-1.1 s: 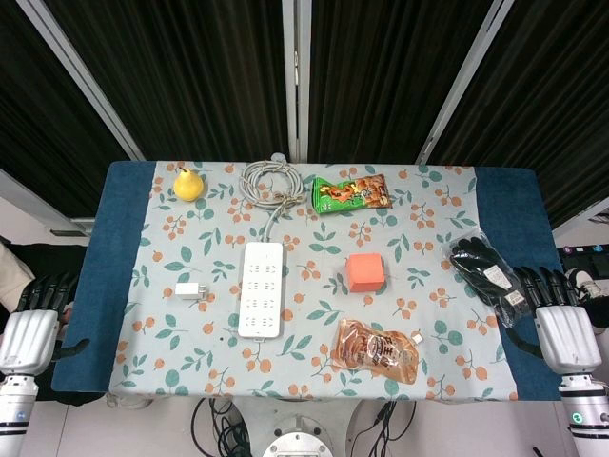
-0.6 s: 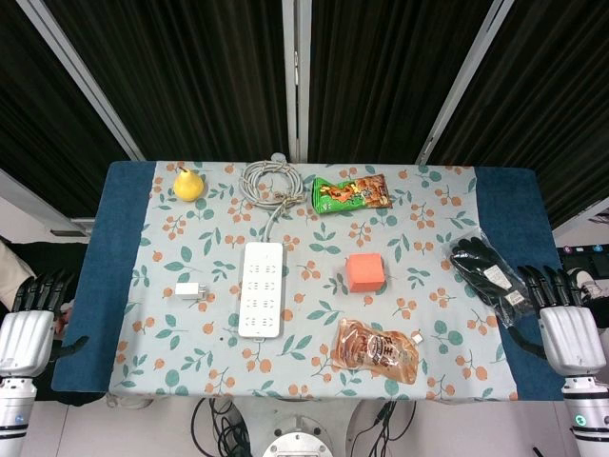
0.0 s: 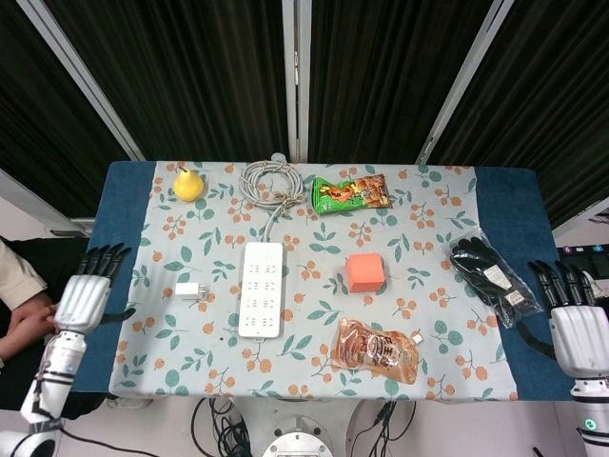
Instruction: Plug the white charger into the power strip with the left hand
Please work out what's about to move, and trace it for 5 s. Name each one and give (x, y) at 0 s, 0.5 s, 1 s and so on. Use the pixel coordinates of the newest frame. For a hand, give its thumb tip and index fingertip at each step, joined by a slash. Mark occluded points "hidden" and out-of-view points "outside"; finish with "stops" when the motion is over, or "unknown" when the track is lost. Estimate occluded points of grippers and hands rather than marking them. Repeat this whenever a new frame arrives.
white charger: (189, 290) (189, 290) (197, 290) (215, 290) (221, 290) (221, 290) (221, 290) (221, 289) (220, 288) (222, 280) (239, 263)
left robot hand: (134, 309)/(130, 248) (173, 288)/(173, 229) (184, 288)/(186, 229) (202, 286)/(211, 228) (210, 290)/(220, 235) (213, 298)/(220, 258) (220, 302)/(224, 278) (223, 300)/(226, 280) (223, 297)/(226, 279) (225, 288)/(228, 271) (242, 272)/(246, 254)
right robot hand: (518, 323)/(528, 263) (516, 322)/(526, 262) (520, 323)/(532, 263) (527, 326)/(541, 265) (533, 327)/(549, 268) (532, 326)/(548, 267) (533, 324)/(548, 265) (536, 324)/(551, 263) (536, 325)/(552, 264) (534, 325)/(550, 264) (528, 322)/(542, 263)

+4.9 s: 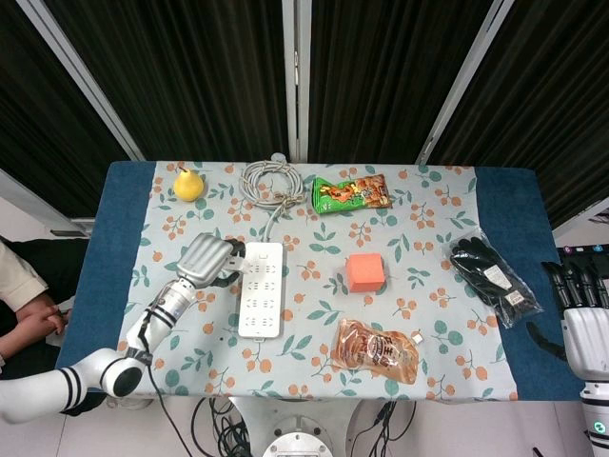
white charger: (236, 264) (251, 259) (253, 262) (250, 261) (248, 262) (247, 260) (246, 261) (251, 263) stops
left robot hand: (238, 273)/(243, 255) (257, 268)/(260, 250) (257, 272)/(261, 254) (255, 271)/(259, 254) (253, 271)/(257, 254) (251, 270)/(256, 253) (250, 271)/(254, 254) (254, 272)/(259, 255) (255, 272)/(261, 255) (247, 275)/(253, 251) (197, 276)/(197, 227)
right robot hand: (527, 322)/(541, 263) (529, 321)/(543, 262) (532, 321)/(546, 262) (532, 322)/(546, 262) (532, 322)/(547, 263) (533, 323)/(549, 263) (534, 323)/(550, 263) (535, 324)/(553, 264) (538, 324)/(557, 265) (538, 324)/(557, 265) (533, 325)/(551, 265)

